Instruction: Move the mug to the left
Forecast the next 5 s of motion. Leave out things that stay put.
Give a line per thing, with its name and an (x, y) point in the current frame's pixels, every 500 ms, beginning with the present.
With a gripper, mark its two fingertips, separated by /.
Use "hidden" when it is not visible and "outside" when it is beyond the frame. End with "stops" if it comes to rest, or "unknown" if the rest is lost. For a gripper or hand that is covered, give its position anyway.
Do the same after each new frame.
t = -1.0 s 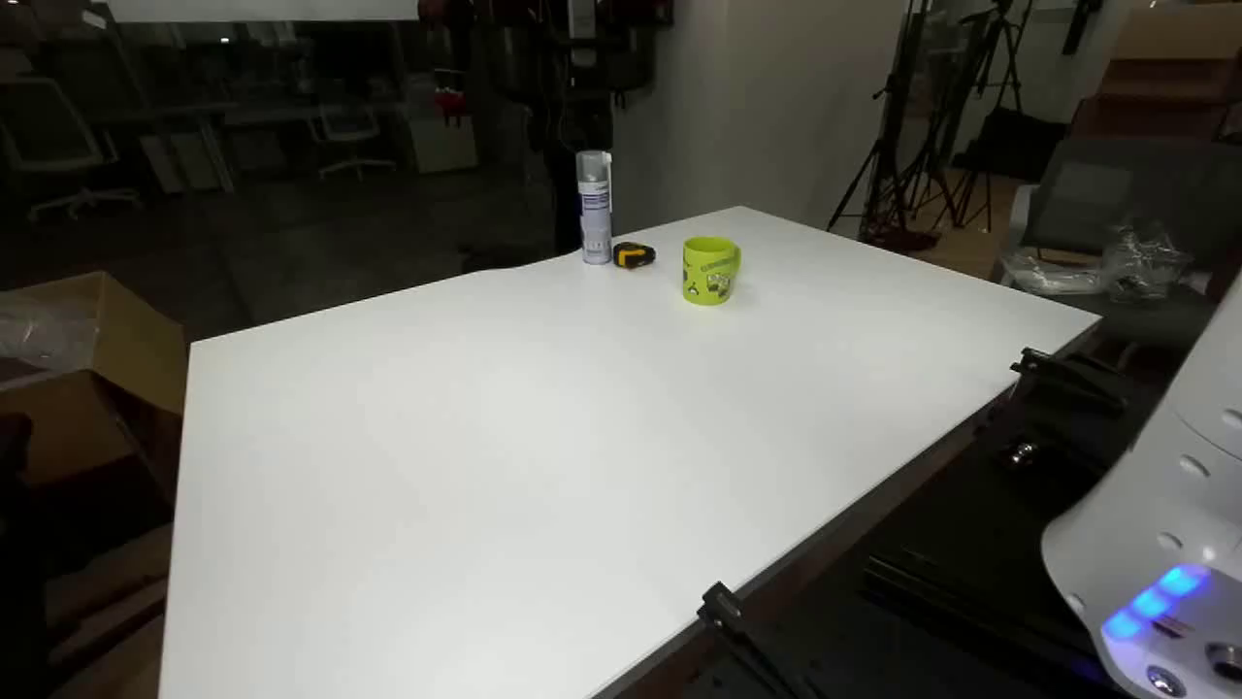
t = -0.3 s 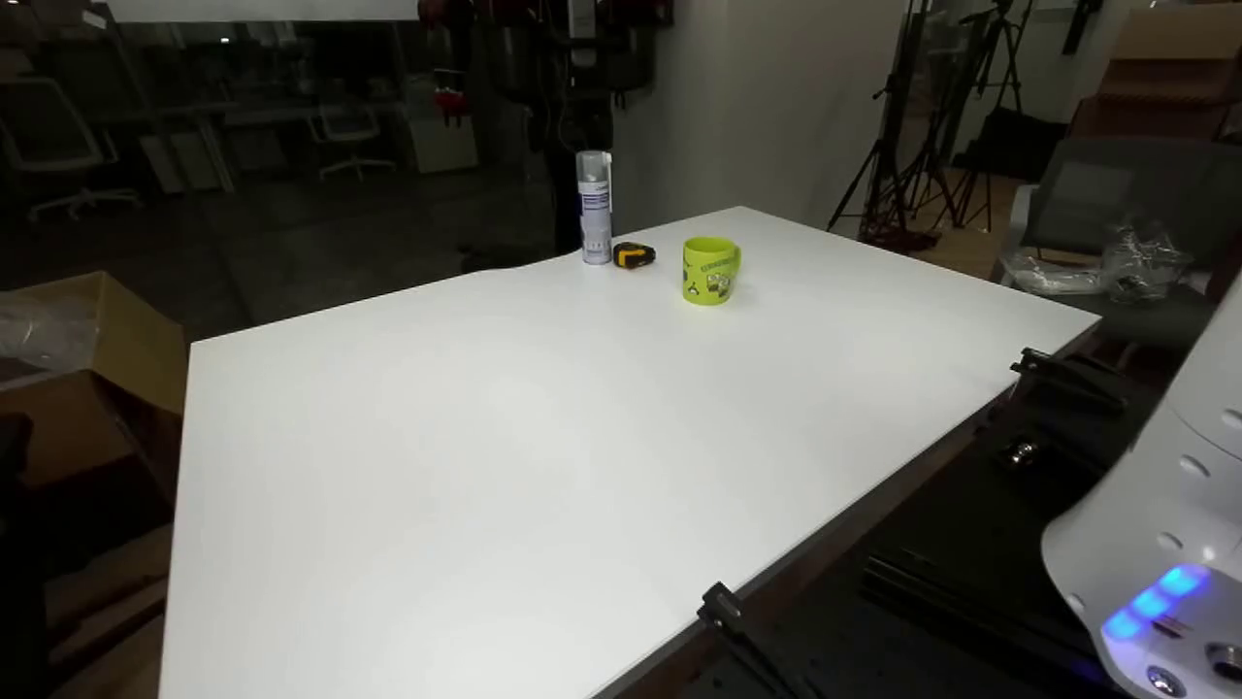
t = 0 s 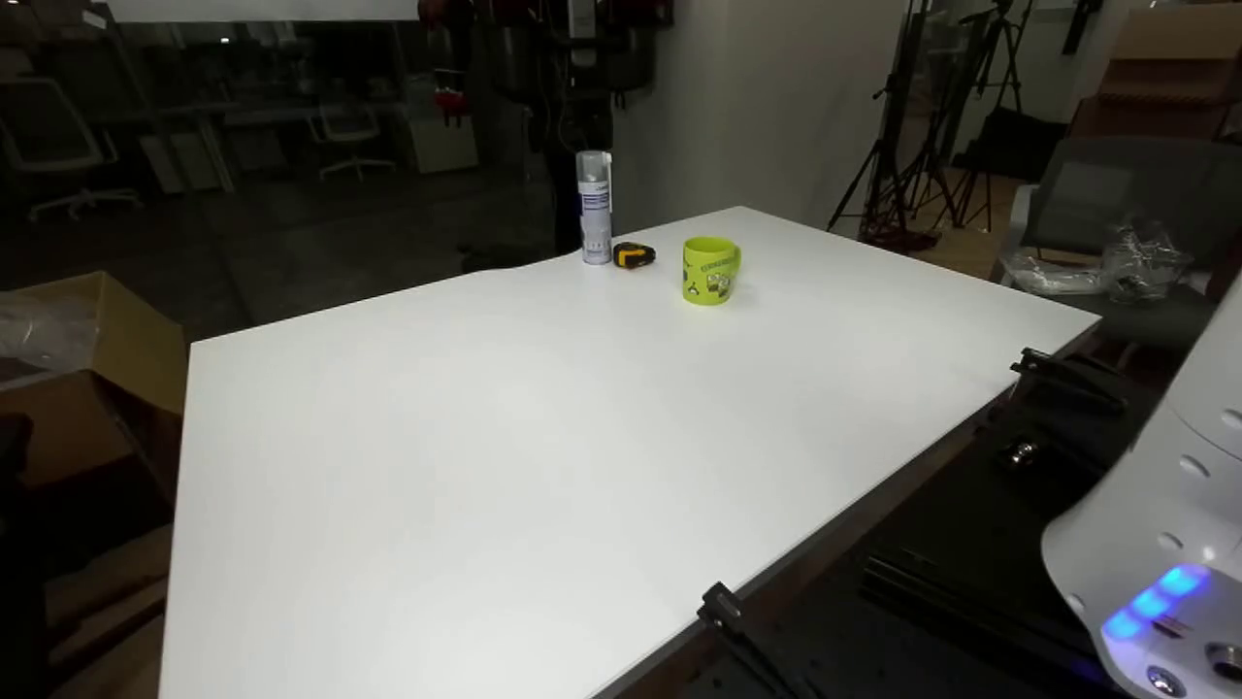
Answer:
gripper: outside outside (768, 100)/(699, 105) (761, 112)/(697, 119) (777, 141)/(742, 156) (769, 145)/(739, 164) (753, 177)/(728, 200) (740, 193)/(714, 215) (690, 224)/(655, 238) (697, 239)/(662, 253) (705, 254)/(674, 266)

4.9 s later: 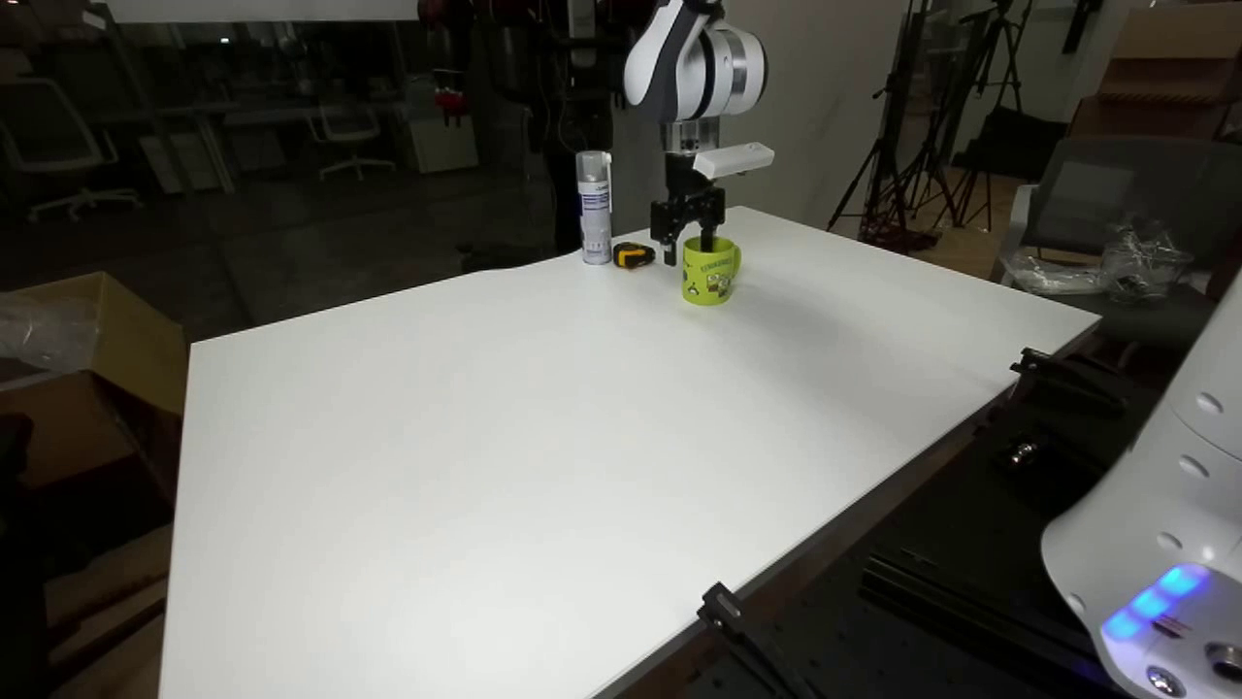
lime green patterned mug: (710, 270) (706, 270) (702, 270) (688, 272) (667, 275) (631, 276) (605, 272) (590, 276) stops
gripper: (706, 252)/(672, 264) (695, 261)/(680, 266) (687, 261)/(683, 262) (687, 261)/(683, 262) (656, 267)/(653, 269) (617, 270)/(613, 272) (590, 264)/(586, 266) (575, 272)/(572, 274) (570, 275)/(567, 278) (571, 271)/(562, 277) (579, 256)/(553, 272)

